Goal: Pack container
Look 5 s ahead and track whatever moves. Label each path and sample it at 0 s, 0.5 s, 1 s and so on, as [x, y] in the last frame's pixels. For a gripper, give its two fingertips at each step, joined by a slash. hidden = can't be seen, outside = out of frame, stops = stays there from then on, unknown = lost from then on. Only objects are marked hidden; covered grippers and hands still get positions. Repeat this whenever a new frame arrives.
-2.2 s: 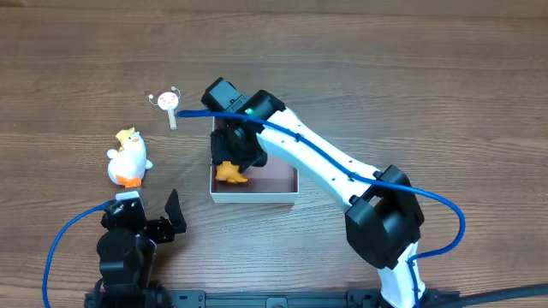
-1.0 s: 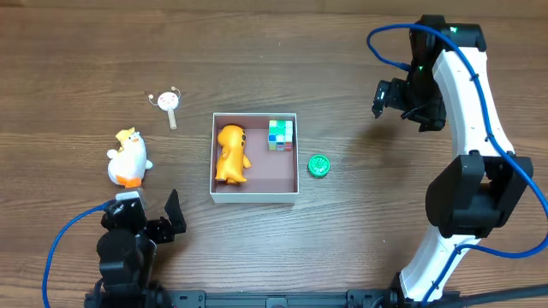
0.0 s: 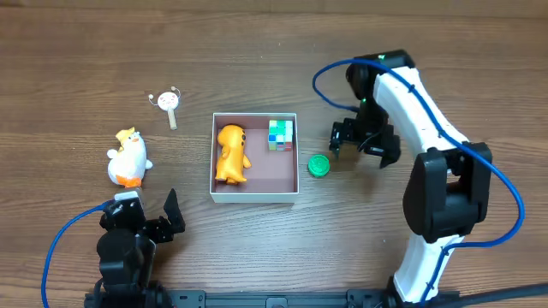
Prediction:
green round spinning top: [319, 166] [319, 166] [319, 166] [330, 170] [353, 174] [355, 175] [354, 175] [353, 175] [354, 154] hidden [261, 130]
right gripper: [335, 154]/[384, 165] [313, 150]/[359, 157] [313, 159]/[360, 167] [315, 166]/[360, 175] [338, 166]/[373, 175] [337, 170]/[376, 181] [338, 170]/[371, 179] [342, 173]/[365, 178] [329, 143]/[350, 147] [266, 111]/[286, 113] [250, 130]/[271, 131]

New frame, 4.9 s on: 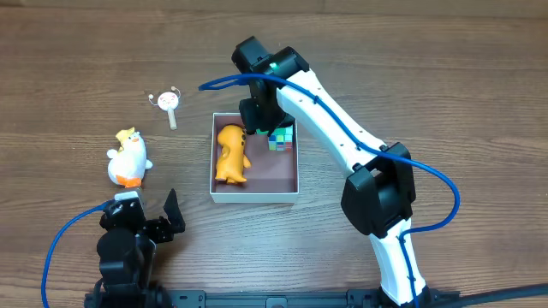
green round spinning top: [262, 127] [255, 139] stops
white plush duck: [129, 159] [129, 159] [129, 159] [129, 159] [129, 161] [128, 163] [128, 164] [127, 151] [245, 86] [294, 121] [283, 132]
left gripper: [119, 195]/[173, 189] [119, 195]/[173, 189] [119, 195]/[173, 189] [116, 190]/[171, 182] [113, 183]/[164, 178] [109, 176]/[156, 173] [105, 169]/[149, 169] [111, 157]/[136, 157] [223, 88]/[244, 101] [278, 117]/[288, 136] [269, 125]/[274, 144]
right gripper: [252, 129]/[271, 130] [245, 133]/[267, 133] [288, 68]/[330, 77] [418, 80]/[465, 107] [421, 80]/[467, 108] [424, 81]/[469, 109] stops

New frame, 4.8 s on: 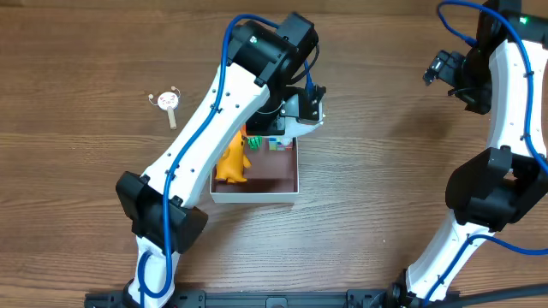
white plush duck: [288, 123] [275, 146] [261, 163] [258, 172] [260, 172] [266, 167] stops
left gripper: [275, 115]/[276, 134] [261, 140]/[271, 159] [250, 157]/[257, 175] [250, 154]/[256, 175] [256, 146]/[264, 166] [271, 149]/[274, 168] [260, 118]/[269, 138] [212, 103]/[237, 116] [157, 96]/[200, 98] [152, 97]/[195, 97] [147, 113]/[193, 104]

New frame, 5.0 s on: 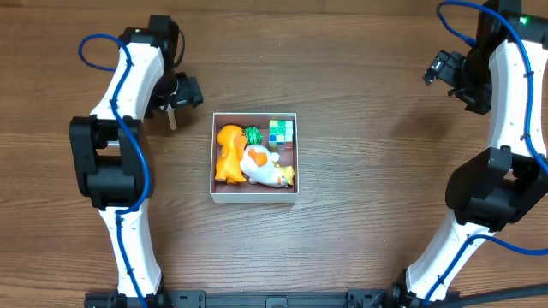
small white rattle drum: [169, 105] [169, 105] [169, 105] [169, 105] [169, 105] [169, 105] [169, 105] [169, 105] [168, 108] [176, 77] [233, 78]
left gripper: [147, 113]/[193, 104] [144, 116]/[192, 103] [143, 118]/[191, 105] [143, 118]/[191, 106] [144, 115]/[189, 103] [144, 120]/[189, 109] [144, 122]/[189, 112] [151, 120]/[182, 113] [156, 120]/[177, 114] [165, 88]/[184, 85] [222, 87]/[239, 89]

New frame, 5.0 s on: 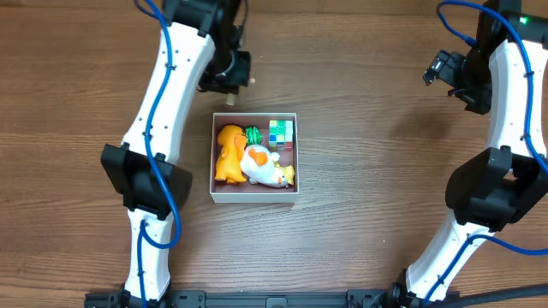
small white rattle drum: [233, 78] hidden [258, 139] stops
left gripper: [222, 87]/[239, 89] [278, 127]/[300, 134] [205, 80]/[248, 81] [131, 121]/[191, 119] [75, 176]/[160, 173] [62, 221]/[169, 223] [73, 213]/[174, 218] [93, 190]/[176, 199] [113, 167]/[178, 180] [126, 159]/[182, 174] [134, 160]/[186, 176]

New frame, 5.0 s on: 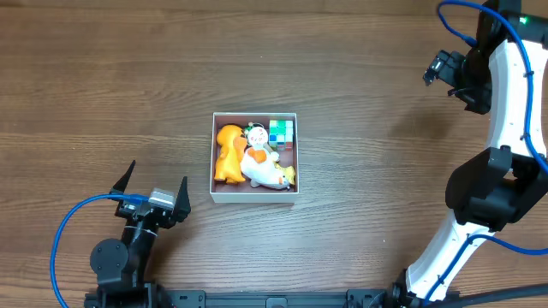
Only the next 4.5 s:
right gripper: [426, 82]/[471, 110] [426, 82]/[471, 110] [426, 82]/[471, 110] [426, 82]/[471, 110] [444, 43]/[495, 76] [457, 88]/[516, 110] [422, 151]/[480, 153] [385, 165]/[435, 163] [379, 167]/[426, 165] [378, 168]/[426, 166]

